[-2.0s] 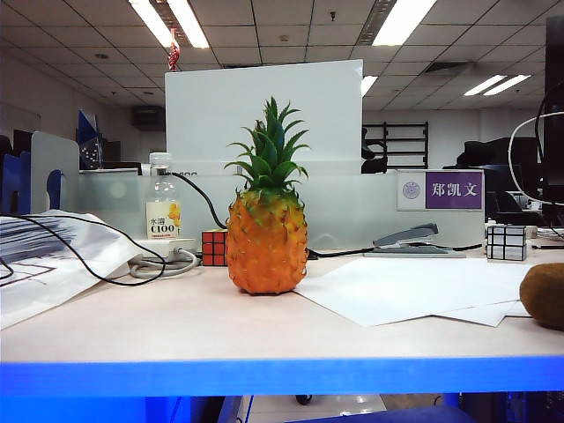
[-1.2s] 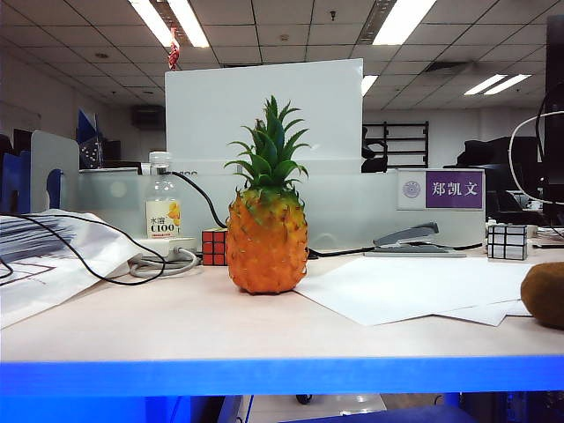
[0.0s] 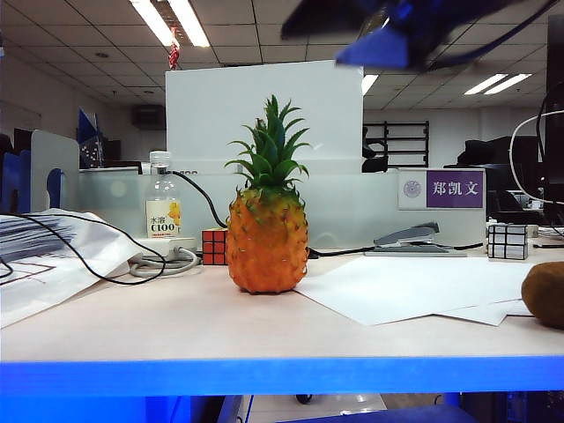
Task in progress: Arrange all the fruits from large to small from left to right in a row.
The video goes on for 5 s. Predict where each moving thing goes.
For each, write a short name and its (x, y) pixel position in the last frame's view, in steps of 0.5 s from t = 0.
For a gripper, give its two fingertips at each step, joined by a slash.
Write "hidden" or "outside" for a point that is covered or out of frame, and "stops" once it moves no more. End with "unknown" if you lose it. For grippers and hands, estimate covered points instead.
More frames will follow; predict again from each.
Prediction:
pineapple: (268, 213) (268, 213) (263, 212) (263, 212) (231, 199) (183, 179) (138, 197) (131, 229) (121, 227) (131, 221) (137, 225)
robot's left gripper: (7, 46)/(8, 38) (7, 45)/(8, 38) (6, 29)/(7, 22) (2, 23)/(4, 18) outside outside outside outside outside outside outside
robot's right gripper: (274, 31)/(330, 59) (256, 104)/(307, 110) (253, 128)/(303, 134) (238, 110)/(288, 124) (249, 118)/(254, 119) (193, 46)/(198, 51) (102, 34)/(109, 39) (90, 70)/(98, 74) (86, 76)/(94, 80) (116, 98)/(146, 105) (98, 54)/(169, 75)

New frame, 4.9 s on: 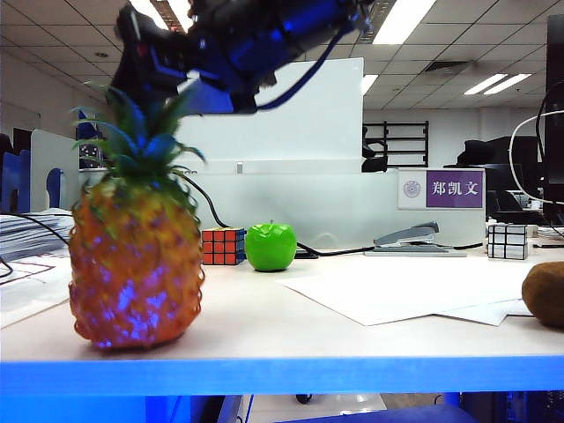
green apple: (271, 247) (271, 247) (271, 247) (271, 247) (271, 247) (271, 247) (271, 247) (269, 247) (268, 247) (272, 231) (286, 152)
robot's right gripper: (101, 86)/(163, 101) (255, 30)/(257, 29) (282, 87)/(307, 81) (267, 158)/(313, 155) (248, 204)/(293, 203) (242, 217)/(286, 214) (246, 217)/(289, 213) (243, 233)/(287, 230) (242, 234)/(286, 231) (246, 233)/(283, 231) (258, 128)/(297, 133)

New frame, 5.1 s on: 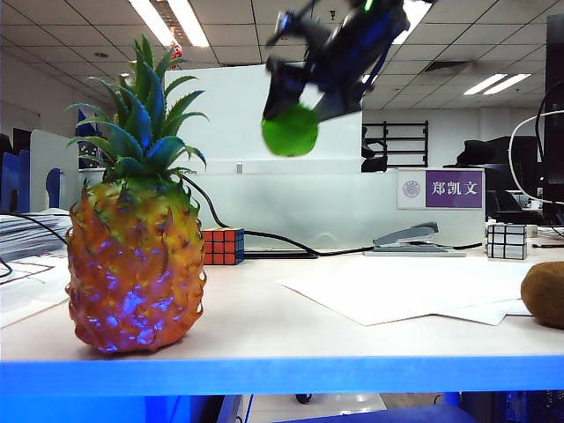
green apple: (290, 130) (385, 19) (416, 122) (360, 224) (341, 276) (335, 287) (336, 295) stops
robot's right gripper: (264, 108)/(304, 116) outside (406, 73)/(461, 106) (318, 189)/(370, 214) (293, 246)/(353, 253) (291, 259)/(351, 264) (276, 238)/(346, 248) (385, 115)/(458, 119) (525, 208)/outside (547, 251)/outside (556, 308)/outside

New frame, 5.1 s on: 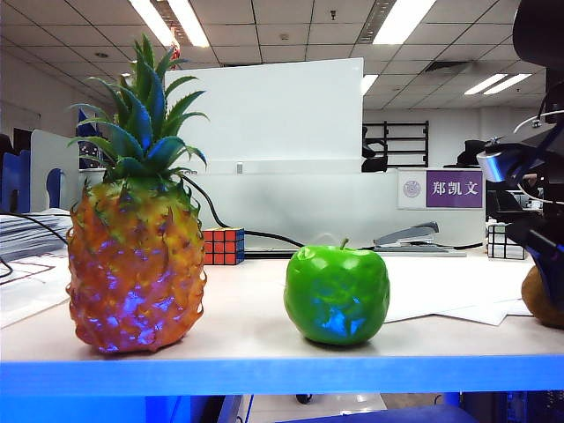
brown kiwi: (553, 295) (560, 290) (561, 288) (561, 291) (561, 292) (551, 283) (523, 264) (503, 263) (527, 281) (537, 297) (541, 309)
robot's right gripper: (556, 308)/outside outside outside outside (560, 306)/outside outside (524, 290)/outside (480, 274)/(520, 268) (529, 298)/outside (540, 311)/outside (550, 327)/outside

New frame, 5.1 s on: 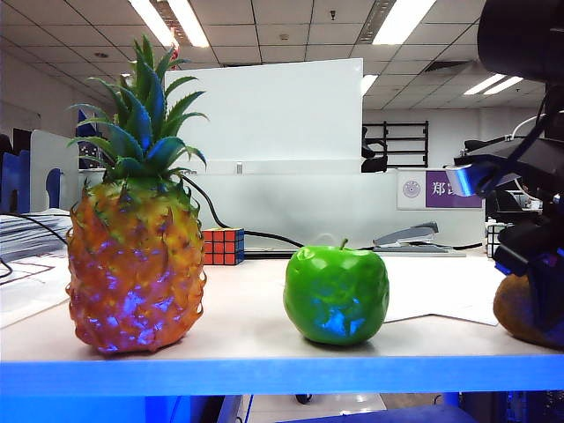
robot's right gripper: (549, 327)/outside (545, 328)/outside (528, 328)/outside (486, 295)/outside (456, 19)/(480, 18) outside outside outside outside outside (528, 16)/(531, 19)

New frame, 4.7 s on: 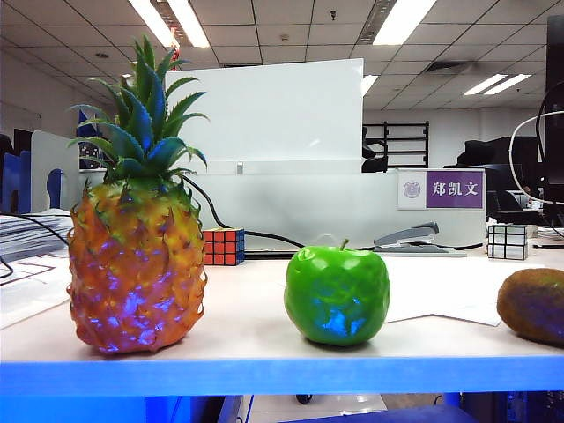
robot's right gripper: outside (529, 19)/(532, 21) (528, 30)/(531, 33) (528, 30)/(531, 33) outside outside outside outside outside stops

